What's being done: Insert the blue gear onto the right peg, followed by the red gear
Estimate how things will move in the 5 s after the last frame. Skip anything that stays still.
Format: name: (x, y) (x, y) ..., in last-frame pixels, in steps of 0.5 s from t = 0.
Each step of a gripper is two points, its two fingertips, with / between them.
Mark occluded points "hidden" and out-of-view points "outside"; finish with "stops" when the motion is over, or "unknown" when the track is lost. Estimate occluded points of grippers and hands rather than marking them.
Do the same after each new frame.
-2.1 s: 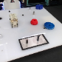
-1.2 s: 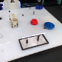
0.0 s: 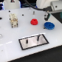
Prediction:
blue gear: (49, 26) (49, 26) (49, 26) (49, 26) (50, 26) (52, 24) (55, 22) (56, 20) (53, 21) (48, 24) (43, 29)
gripper: (46, 21)/(61, 20) (44, 29)/(59, 27) (42, 32)/(57, 30) (43, 31)/(57, 29) (43, 31)/(57, 29) (46, 30)/(55, 29) (49, 27)/(58, 26) (49, 23)/(61, 22) (45, 22)/(58, 21) (37, 26)/(52, 24) (31, 31)/(46, 30)

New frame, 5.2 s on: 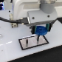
blue gear: (41, 30) (40, 33) (39, 35) (39, 35) (39, 35) (40, 34) (40, 35) (39, 36) (39, 38) (39, 40) (38, 40)
gripper: (29, 33)/(44, 32) (27, 37)/(42, 35) (27, 39)/(41, 37) (27, 38)/(41, 37) (27, 39)/(41, 38) (29, 37)/(43, 36) (28, 39)/(43, 37) (28, 41)/(42, 39) (27, 44)/(41, 43) (27, 45)/(41, 43) (26, 45)/(44, 42)

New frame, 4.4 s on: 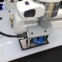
red gear: hidden hidden hidden hidden hidden (34, 22) (34, 22) (34, 22) (36, 21) (38, 19) (41, 16)
gripper: (27, 45)/(41, 43) (27, 45)/(43, 43) (26, 38)/(46, 36) (28, 29)/(46, 27) (25, 22)/(41, 21) (24, 22)/(39, 21) (23, 26)/(38, 25) (24, 26)/(38, 25) (29, 25)/(35, 24) (31, 19)/(39, 19) (34, 18)/(42, 18)

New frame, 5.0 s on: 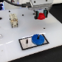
red gear: (41, 16) (43, 22) (44, 28) (44, 32) (41, 35) (41, 34) (41, 33) (40, 34) (40, 34) (39, 34) (39, 34)
gripper: (34, 18)/(42, 18) (36, 23)/(45, 22) (37, 30)/(46, 29) (35, 37)/(45, 36) (32, 39)/(42, 38) (32, 38)/(42, 37) (31, 37)/(41, 36) (31, 38)/(41, 37) (30, 36)/(40, 35) (29, 38)/(39, 37) (29, 38)/(39, 37)

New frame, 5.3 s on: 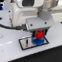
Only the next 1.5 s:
red gear: (39, 34) (39, 36) (39, 38) (39, 38)
gripper: (30, 38)/(40, 37) (30, 39)/(40, 37) (29, 43)/(39, 42) (31, 41)/(40, 40)

